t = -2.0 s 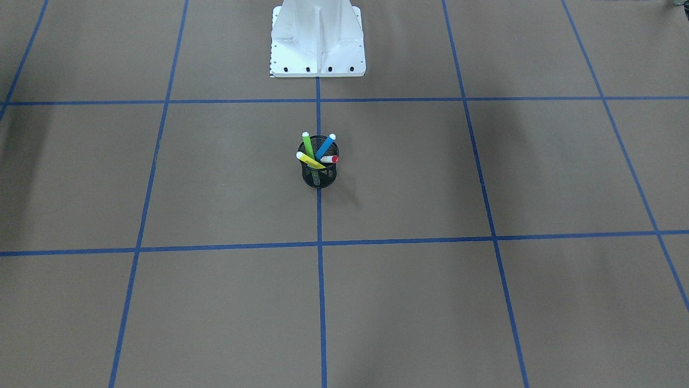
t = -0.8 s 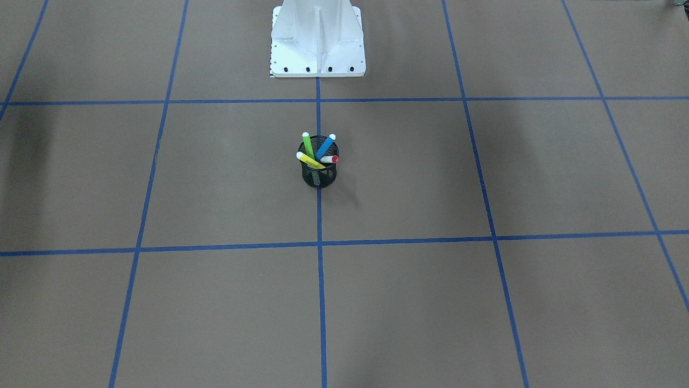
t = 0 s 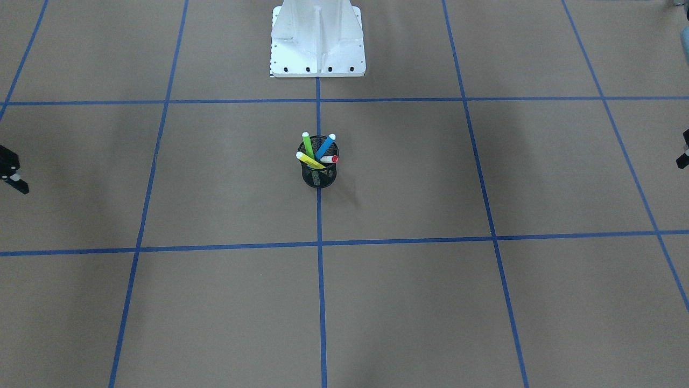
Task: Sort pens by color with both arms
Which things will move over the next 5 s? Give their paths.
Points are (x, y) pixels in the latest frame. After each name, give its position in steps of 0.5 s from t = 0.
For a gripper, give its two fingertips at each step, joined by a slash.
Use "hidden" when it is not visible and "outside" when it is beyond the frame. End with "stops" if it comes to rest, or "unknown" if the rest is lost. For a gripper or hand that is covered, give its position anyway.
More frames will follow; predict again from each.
robot's left gripper: outside/(681, 166) (683, 199)/(634, 180) (653, 203)/(606, 184) (644, 203)/(599, 185) stops
robot's right gripper: (22, 192)/outside (154, 165)/(109, 195) (237, 154)/(195, 179) (285, 144)/(245, 163) (312, 137)/(276, 149) (335, 135)/(303, 138) (345, 142)/(324, 137) (337, 140)/(317, 133) stops

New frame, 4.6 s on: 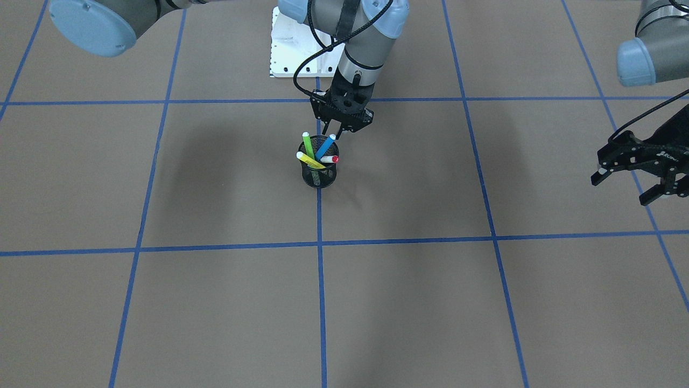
blue pen: (322, 153) (322, 153) (321, 153) (320, 151) (318, 142) (315, 133) (313, 130) (307, 170) (301, 210) (295, 249) (280, 282)
robot's right gripper: (336, 138)/(324, 133) (335, 139)/(322, 135) (335, 140)/(322, 135) (335, 140)/(323, 136) (332, 140)/(324, 137) (332, 134)/(325, 132) (323, 105)/(315, 103) (318, 101)/(309, 99) (308, 142)/(298, 142) (301, 225)/(292, 224) (279, 280)/(269, 280)

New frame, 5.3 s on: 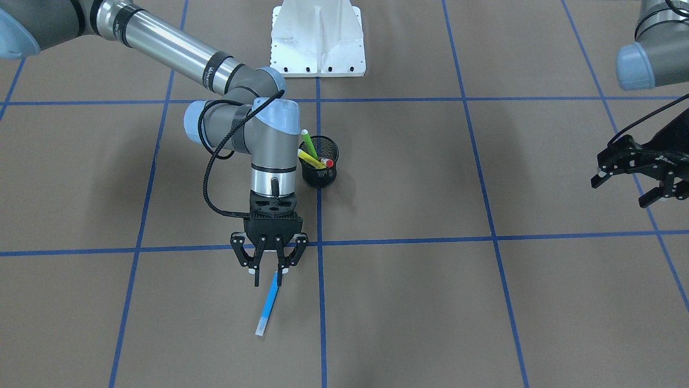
robot's left gripper: (639, 204)/(594, 185) (638, 204)/(593, 185) (611, 199)/(568, 187) (503, 186)/(463, 182) (419, 164)/(376, 165) (370, 170)/(326, 175) (352, 167)/(315, 171) (339, 162)/(318, 164) (336, 162)/(321, 164) (333, 162)/(323, 163) (328, 158)/(320, 159)
robot's right gripper: (274, 286)/(261, 286) (293, 280)/(249, 281) (293, 273)/(248, 276) (271, 259)/(223, 259) (225, 239)/(176, 243) (199, 226)/(149, 233) stops

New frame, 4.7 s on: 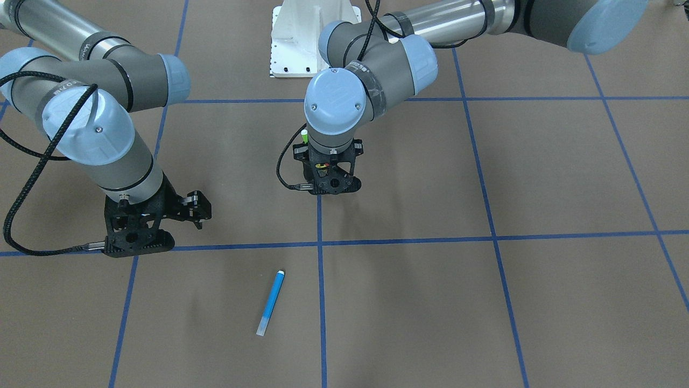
red and white pen: hidden hidden hidden (327, 171) (325, 225) (315, 280) (305, 307) (300, 300) (300, 293) (303, 296) (306, 299)
robot's left gripper: (331, 161)/(323, 162) (327, 153)/(319, 153) (335, 140)/(326, 139) (345, 148)/(336, 146) (343, 209)/(334, 207) (338, 279)/(329, 277) (324, 296)/(316, 294) (315, 288)/(307, 286) (325, 287)/(297, 281) (334, 282)/(291, 273) (379, 252)/(333, 243)
robot's right gripper: (198, 226)/(149, 232) (199, 225)/(150, 232) (200, 225)/(150, 232) (198, 225)/(149, 232) (192, 227)/(143, 234) (191, 227)/(141, 234) (190, 227)/(140, 234) (190, 227)/(140, 234) (190, 227)/(140, 234) (194, 224)/(144, 231) (206, 210)/(156, 218)

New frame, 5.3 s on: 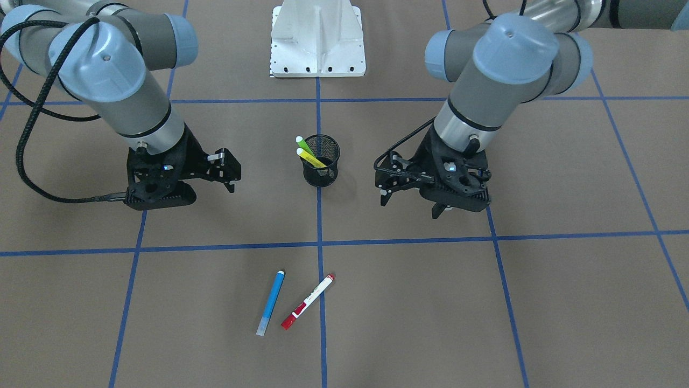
robot's left gripper: (427, 218)/(381, 206) (470, 198)/(424, 183) (476, 198)/(431, 183) stops
robot's right gripper: (229, 191)/(181, 197) (286, 152)/(244, 152) (318, 143)/(284, 140) (316, 141)/(299, 140) (311, 146)/(297, 145) (311, 146)/(297, 145) (310, 145)/(300, 144) (309, 141)/(307, 141) (318, 139)/(292, 138) (319, 141)/(291, 140) (316, 140)/(300, 139)

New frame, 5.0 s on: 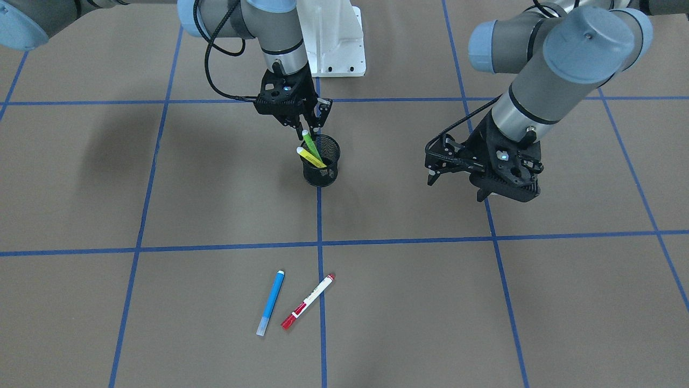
green pen: (314, 151) (314, 148) (314, 151) (312, 165) (309, 178) (312, 208) (325, 276) (329, 290) (333, 303) (336, 313) (336, 313)
robot's left gripper: (476, 198)/(431, 182) (476, 198)/(431, 182) (476, 197)/(431, 182) (476, 198)/(431, 182) (480, 199)/(435, 183) (501, 205)/(456, 187) (541, 212)/(497, 189) stops
robot's right gripper: (316, 140)/(300, 139) (314, 138)/(304, 138) (314, 131)/(307, 131) (315, 106)/(307, 106) (310, 122)/(301, 122) (314, 181)/(304, 180) (331, 255)/(321, 254) (337, 299)/(328, 297) (343, 298)/(333, 296) (355, 295)/(325, 289) (370, 290)/(325, 283)

